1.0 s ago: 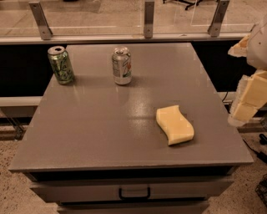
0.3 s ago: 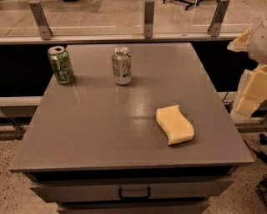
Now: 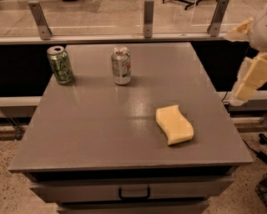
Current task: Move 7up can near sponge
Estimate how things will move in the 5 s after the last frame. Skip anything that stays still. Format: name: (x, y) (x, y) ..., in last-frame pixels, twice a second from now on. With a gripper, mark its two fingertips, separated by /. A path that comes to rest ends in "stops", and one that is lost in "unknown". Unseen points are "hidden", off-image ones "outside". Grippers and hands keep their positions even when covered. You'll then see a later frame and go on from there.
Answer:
robot gripper: (234, 103)/(225, 36) (211, 87)/(205, 27) (188, 82)/(185, 23) (184, 81)/(183, 25) (171, 79)/(176, 30) (152, 73)/(163, 31) (138, 69)/(152, 33) (130, 68)/(145, 35) (122, 70)/(135, 38) (118, 67)/(128, 43) (116, 64)/(123, 48)

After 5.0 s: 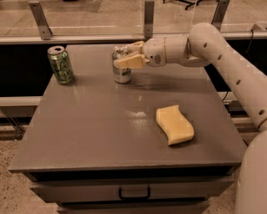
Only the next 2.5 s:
silver 7up can: (122, 65) (130, 67) (144, 71) (153, 80) (158, 85) (162, 91)
robot gripper: (116, 64)/(123, 48) (126, 66)/(132, 50) (141, 71)/(145, 52) (150, 81)/(153, 60) (156, 87)/(158, 66) (162, 93)/(160, 71)

